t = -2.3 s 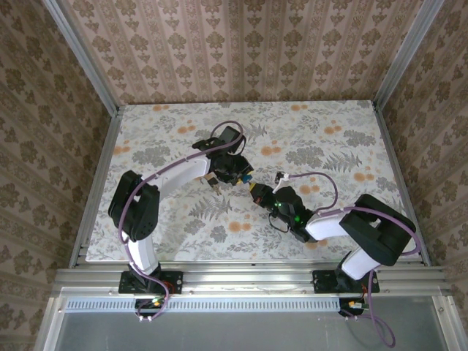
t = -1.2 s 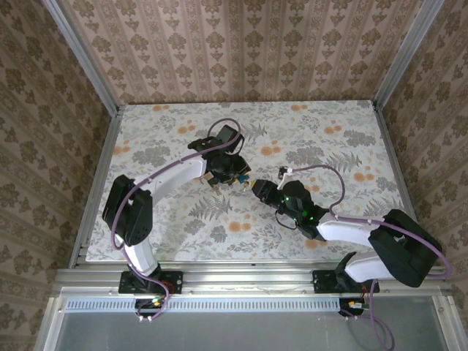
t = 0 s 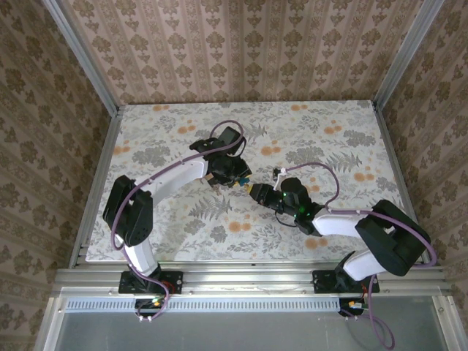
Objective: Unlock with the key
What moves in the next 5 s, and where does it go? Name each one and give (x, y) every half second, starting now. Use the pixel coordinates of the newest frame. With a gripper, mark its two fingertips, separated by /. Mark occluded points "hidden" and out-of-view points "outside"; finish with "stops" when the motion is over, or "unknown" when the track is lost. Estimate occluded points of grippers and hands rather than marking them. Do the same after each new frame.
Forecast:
blue padlock: (242, 179) (243, 179) (244, 179) (245, 174) (247, 173) (247, 170) (246, 167) (246, 166) (245, 174) (245, 181) (251, 179)
small silver key: (247, 186) (248, 186) (249, 185) (250, 180) (252, 178) (253, 175) (253, 172) (253, 172) (251, 180) (251, 188) (256, 186)
robot's left gripper: (239, 181)/(247, 176) (239, 182)/(248, 176) (240, 181)/(248, 176) (243, 176)/(250, 171) (247, 173)/(253, 168) (248, 170)/(254, 165) (248, 164)/(253, 159) (245, 166)/(249, 161) (236, 177)/(241, 171) (245, 183)/(250, 177) (254, 180)/(259, 174)
robot's right gripper: (249, 188)/(251, 189) (249, 185)/(252, 187) (249, 185)/(250, 185) (251, 180)/(251, 180) (252, 176)/(252, 176) (254, 174)/(254, 174) (254, 168)/(254, 168) (252, 171)/(252, 171) (259, 182)/(265, 183) (250, 188)/(258, 187) (252, 182)/(259, 182)

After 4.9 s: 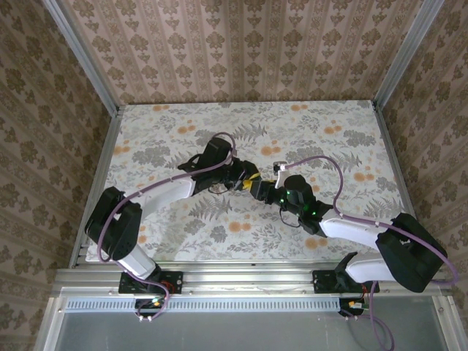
blue padlock: (251, 179) (252, 178) (252, 182) (252, 185) (252, 188) (252, 190) (254, 190) (254, 188) (253, 183) (252, 179) (253, 176)
small silver key: (256, 186) (257, 186) (258, 189) (259, 192) (260, 195) (259, 197) (261, 197) (260, 195) (259, 191) (257, 187) (256, 186)
robot's left gripper: (254, 180)/(259, 174) (255, 181)/(261, 173) (242, 165)/(249, 156) (228, 171)/(237, 168) (235, 176)/(243, 175) (242, 182)/(248, 182) (241, 184)/(245, 184) (236, 186)/(239, 186) (214, 176)/(222, 174) stops
robot's right gripper: (251, 183)/(259, 182) (256, 179)/(258, 179) (259, 180)/(261, 180) (258, 191)/(260, 190) (255, 194)/(256, 193) (254, 196)/(255, 195) (255, 195)/(256, 193) (259, 190)/(261, 189) (256, 185)/(258, 184) (250, 176)/(252, 177) (252, 174)/(254, 175)

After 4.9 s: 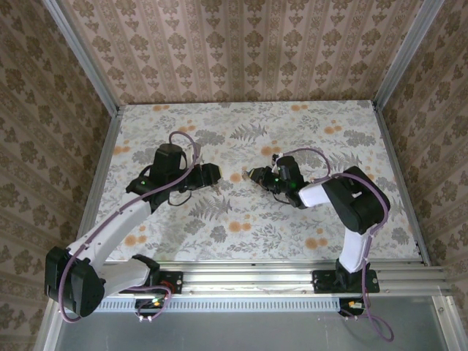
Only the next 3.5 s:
robot's left gripper: (211, 176)/(222, 172) (213, 176)/(223, 172) (210, 177)/(221, 172) (182, 185)/(202, 178) (135, 178)/(163, 172) (124, 182)/(151, 178) (136, 173)/(162, 170) (137, 166)/(163, 164)
robot's right gripper: (251, 174)/(253, 175) (254, 175)/(258, 178) (267, 173)/(275, 178) (279, 176)/(301, 183) (307, 163)/(335, 168) (330, 161)/(357, 168) (332, 163)/(358, 170) (316, 162)/(342, 164)

